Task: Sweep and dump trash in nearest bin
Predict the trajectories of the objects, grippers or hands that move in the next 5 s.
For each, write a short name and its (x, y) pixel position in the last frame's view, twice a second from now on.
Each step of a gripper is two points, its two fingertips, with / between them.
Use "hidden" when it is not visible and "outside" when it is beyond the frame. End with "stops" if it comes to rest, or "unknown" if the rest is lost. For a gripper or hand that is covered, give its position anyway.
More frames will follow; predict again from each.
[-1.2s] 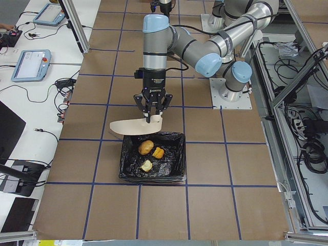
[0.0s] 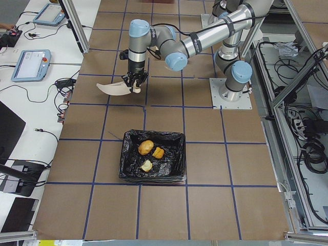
beige dustpan: (117, 89) (117, 78) (117, 68) (121, 61) (125, 54) (129, 50) (132, 49) (134, 49) stops
robot's left gripper: (131, 92)/(137, 91) (134, 79)/(138, 77) (135, 69)/(138, 67) (139, 59)/(140, 56) (144, 51)/(146, 48) (148, 49)/(149, 46) (150, 47)/(151, 44) (153, 46)/(154, 43) (154, 46)/(154, 42) (149, 46)/(150, 37) (152, 52)/(153, 43)

